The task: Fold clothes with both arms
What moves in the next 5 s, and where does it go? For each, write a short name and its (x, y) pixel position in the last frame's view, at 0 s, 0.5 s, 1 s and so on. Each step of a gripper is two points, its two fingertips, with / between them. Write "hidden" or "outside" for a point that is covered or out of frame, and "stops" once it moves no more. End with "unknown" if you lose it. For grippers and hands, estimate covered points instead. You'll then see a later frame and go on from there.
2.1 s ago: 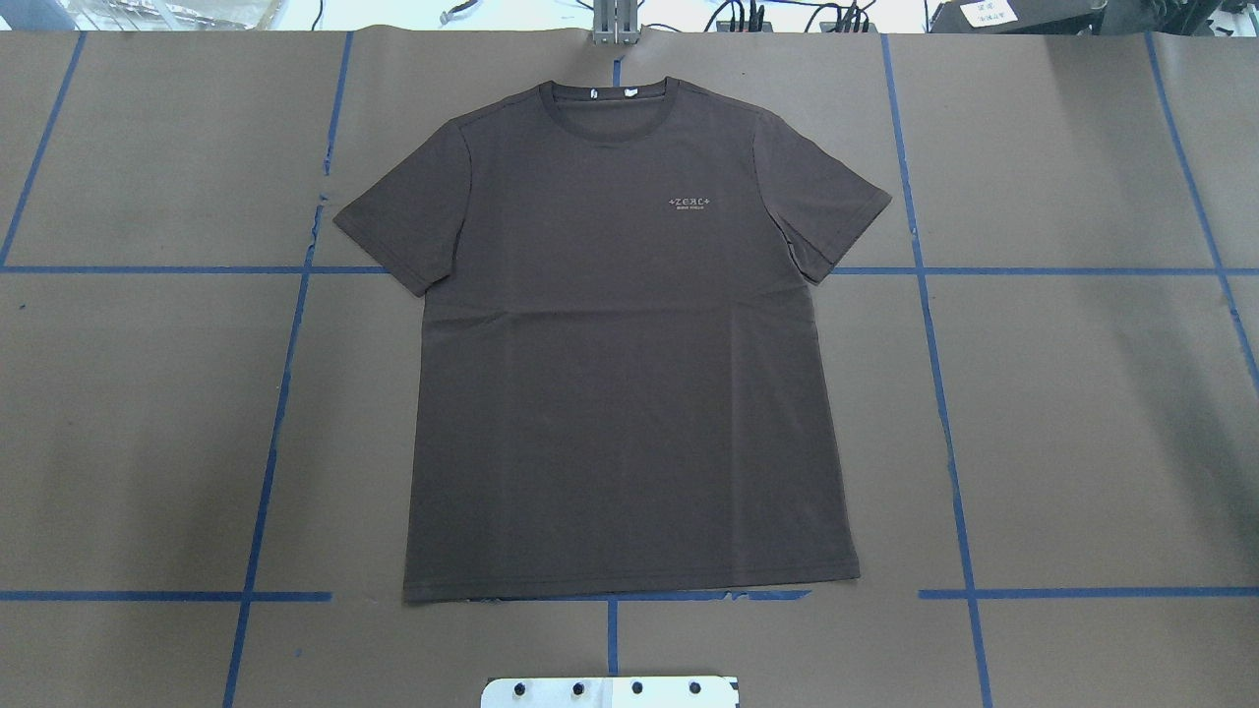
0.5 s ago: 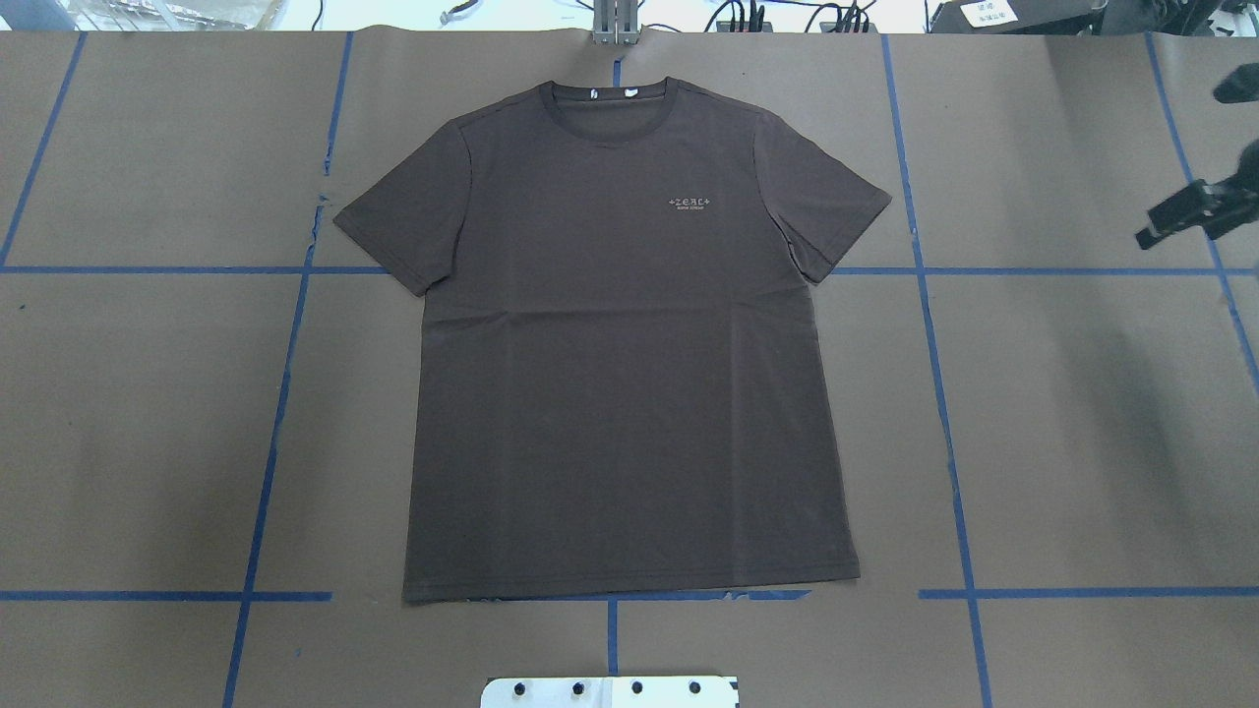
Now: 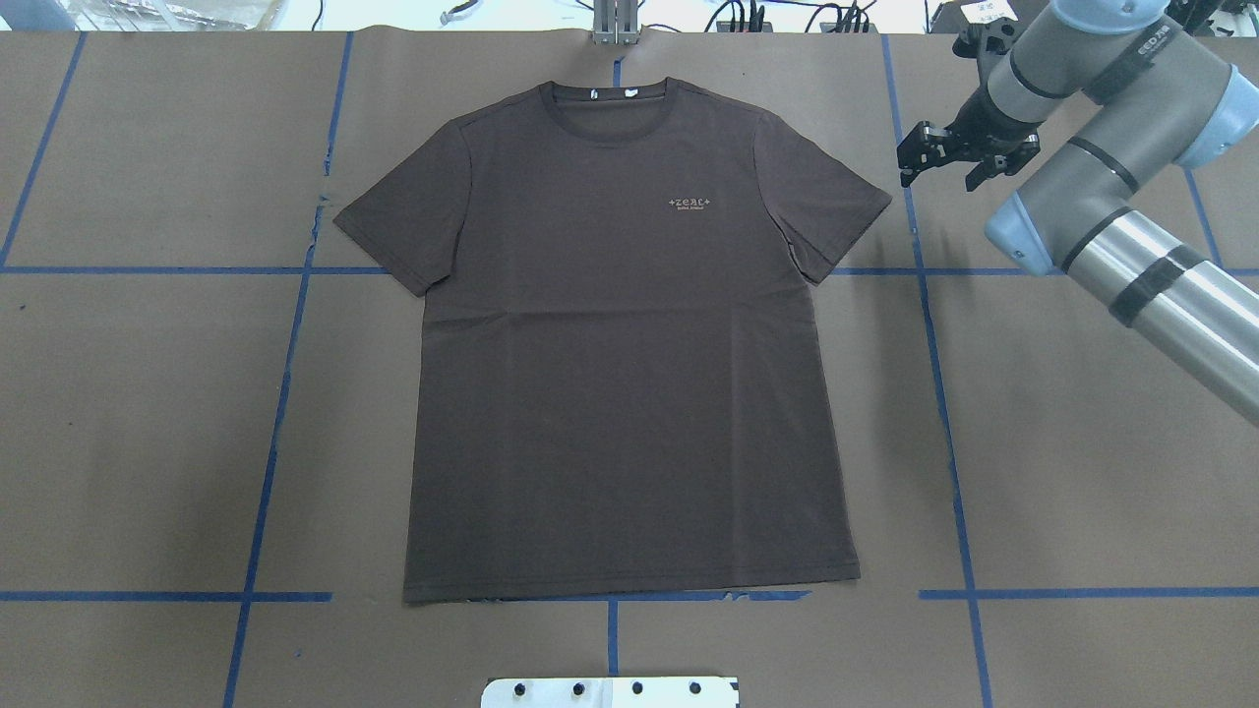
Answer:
robot's right gripper: (905, 183)/(966, 187) (868, 177)/(914, 187) (863, 187)/(896, 195) (868, 191)/(897, 197) (875, 195)/(891, 198) (866, 192)/(903, 200) (869, 197)/(900, 204) (879, 201)/(881, 202) (819, 187)/(820, 187) (729, 191)/(730, 191) (707, 180)/(725, 186)

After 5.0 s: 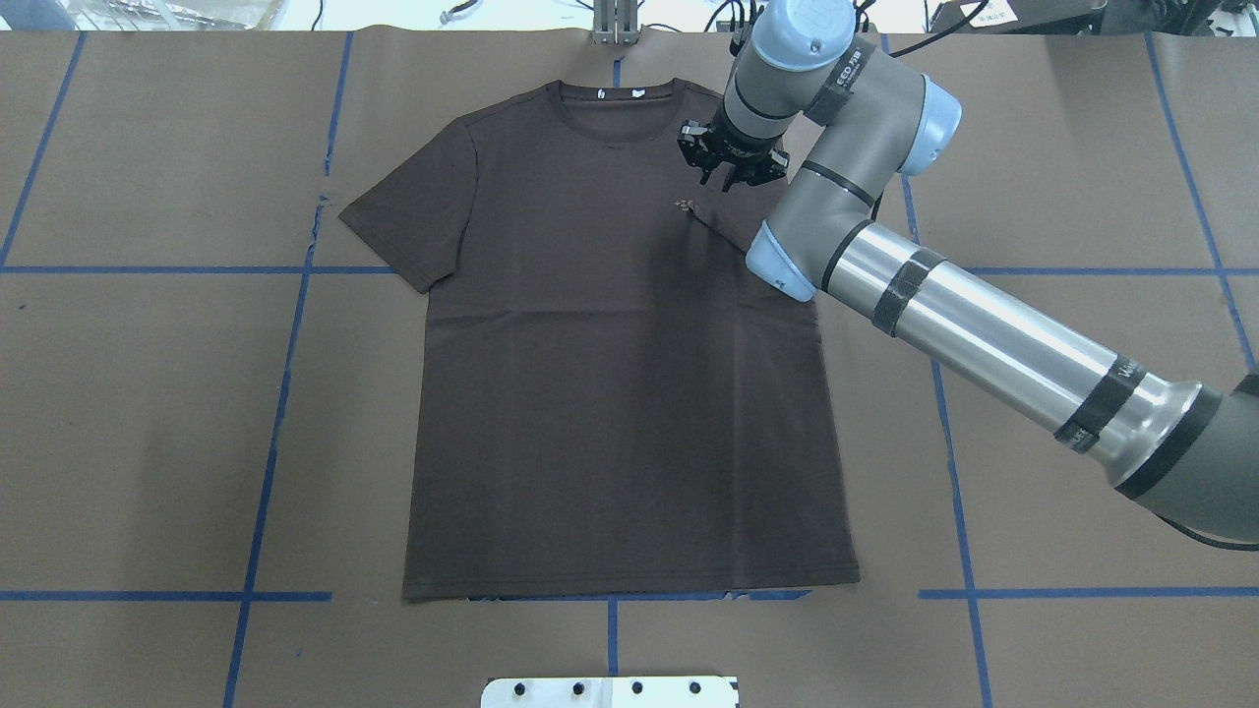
robot's left gripper: outside outside (38, 187)/(99, 189) (213, 182)/(279, 175) (284, 197)/(347, 186) (319, 214)/(364, 207) (329, 216)/(365, 211) (330, 213)/(363, 209) stops
robot's right gripper: (707, 182)/(722, 187) (692, 154)/(752, 181) (770, 160)/(834, 190) (886, 192)/(950, 217) (935, 207)/(999, 231) stops

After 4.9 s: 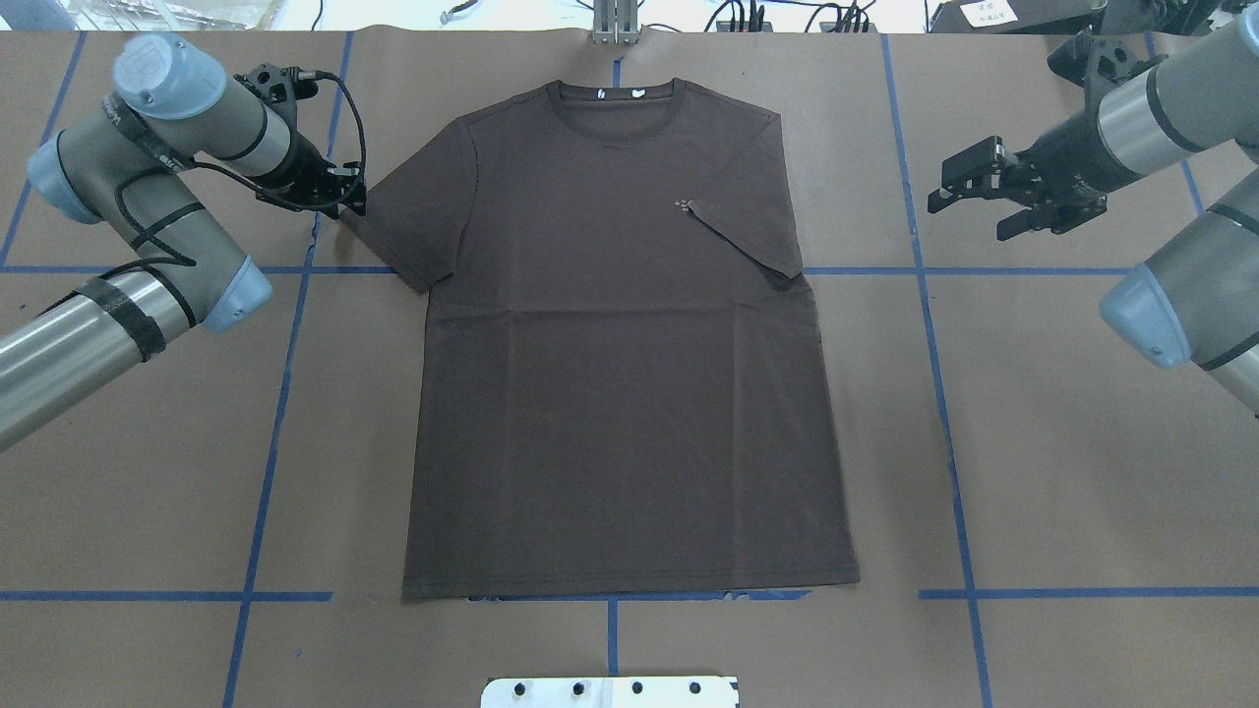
robot's left gripper: (339, 215)/(364, 212) (359, 210)/(359, 210) (384, 191)/(385, 191) (485, 199)/(486, 199) (538, 224)/(538, 224) (547, 215)/(548, 214) (559, 216)/(580, 206) (540, 230)/(579, 210) (484, 270)/(525, 248) (467, 287)/(515, 260) (464, 293)/(515, 265)
robot's right gripper: (930, 209)/(994, 233) (929, 211)/(993, 236) (928, 212)/(992, 237) (928, 214)/(992, 239) (929, 217)/(992, 241) (927, 217)/(991, 242) (900, 228)/(964, 257) (853, 355)/(921, 384) (789, 497)/(855, 532) (794, 571)/(852, 604) (818, 558)/(868, 589)

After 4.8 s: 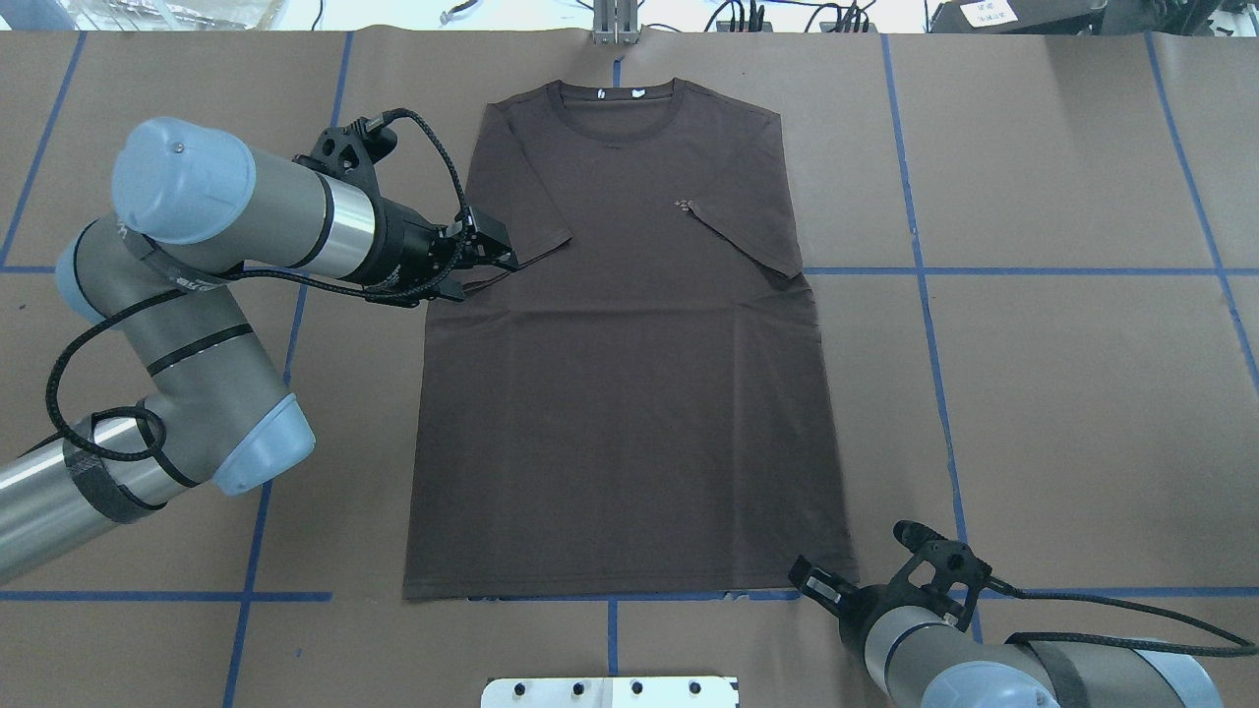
robot's left gripper: (464, 290)/(514, 262) (464, 294)/(515, 266) (465, 294)/(516, 266) (465, 298)/(514, 266) (473, 428)/(524, 400) (421, 520)/(472, 496) (387, 577)/(437, 552) (390, 606)/(434, 583) (387, 609)/(429, 587) (393, 611)/(430, 592) (398, 604)/(431, 588)
robot's right gripper: (807, 567)/(858, 598) (827, 553)/(876, 583) (841, 564)/(857, 573) (843, 569)/(845, 570) (834, 569)/(835, 570) (831, 565)/(833, 566) (834, 557)/(835, 559) stops

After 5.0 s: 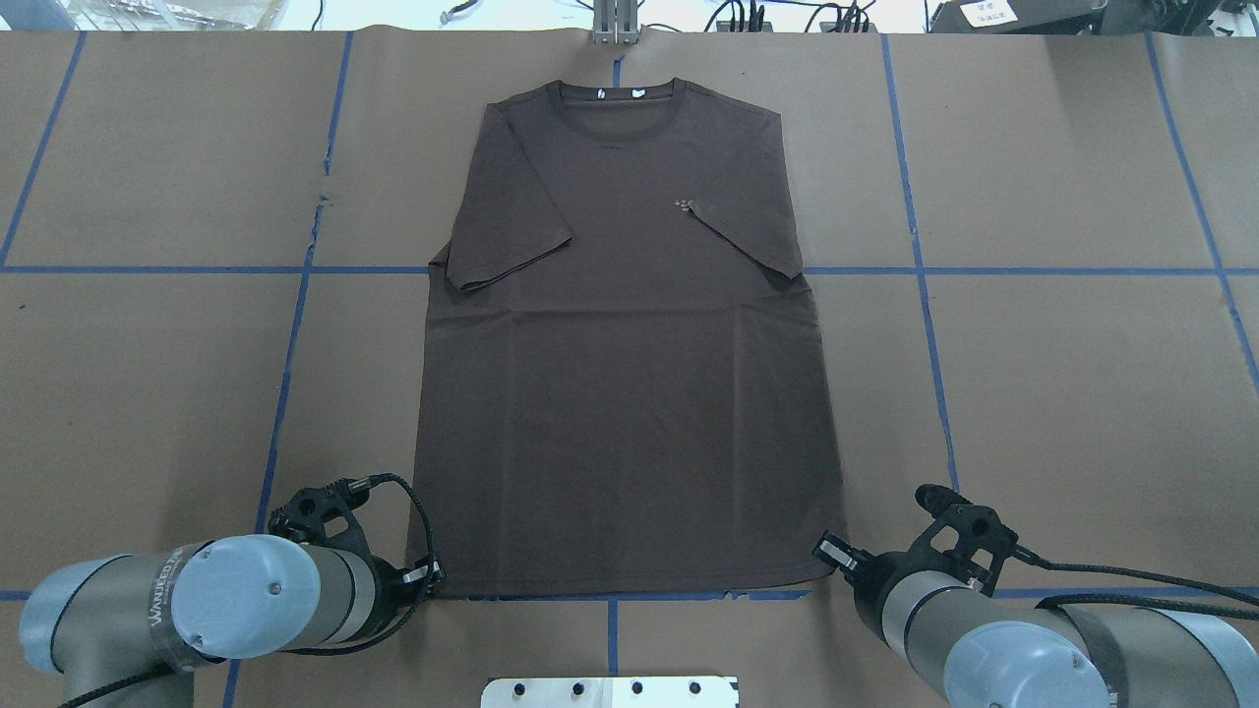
dark brown t-shirt: (627, 352) (627, 352) (628, 354) (632, 390) (636, 404) (631, 352) (630, 303) (625, 291) (620, 281) stops
robot's left gripper: (397, 605)/(431, 589) (418, 586)/(419, 585) (422, 582)/(423, 581) (422, 639)/(423, 639) (421, 618)/(421, 617) (443, 421)/(444, 420) (420, 287)/(421, 286) (422, 222)/(423, 221) (410, 208)/(411, 207) (416, 205)/(416, 205) (408, 209)/(420, 202)
robot's right gripper: (842, 553)/(844, 554) (843, 554)/(844, 555) (838, 553)/(839, 555) (867, 601)/(869, 603) (885, 578)/(887, 579) (837, 423)/(839, 425) (822, 274)/(823, 275) (815, 214)/(816, 214) (807, 191)/(808, 192) (796, 184)/(797, 184) (782, 177)/(791, 183)

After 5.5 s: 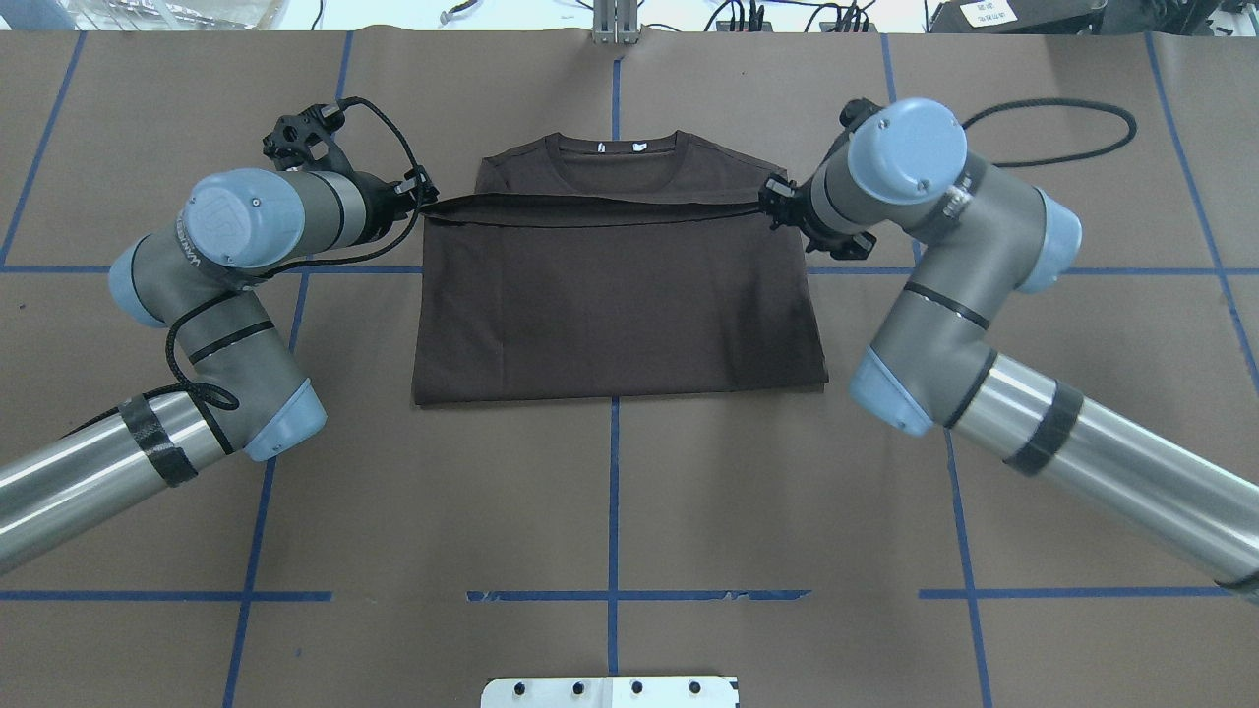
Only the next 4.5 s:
dark brown t-shirt: (618, 275) (618, 275) (618, 275) (621, 284) (627, 300) (653, 354) (692, 449) (698, 484) stops
robot's left gripper: (404, 211)/(431, 195) (402, 214)/(430, 198) (402, 215)/(431, 198) (404, 212)/(434, 195) (404, 211)/(433, 194) (417, 204)/(446, 186) (449, 213)/(475, 194) (487, 313)/(523, 287) (458, 419)/(516, 376) (459, 444)/(510, 407)
robot's right gripper: (777, 226)/(809, 246) (793, 317)/(831, 342) (798, 347)/(836, 371) (803, 360)/(829, 377) (810, 380)/(811, 381) (822, 505)/(823, 506) (828, 701)/(836, 706) (794, 602)/(852, 643) (787, 427)/(853, 489) (787, 403)/(851, 463)

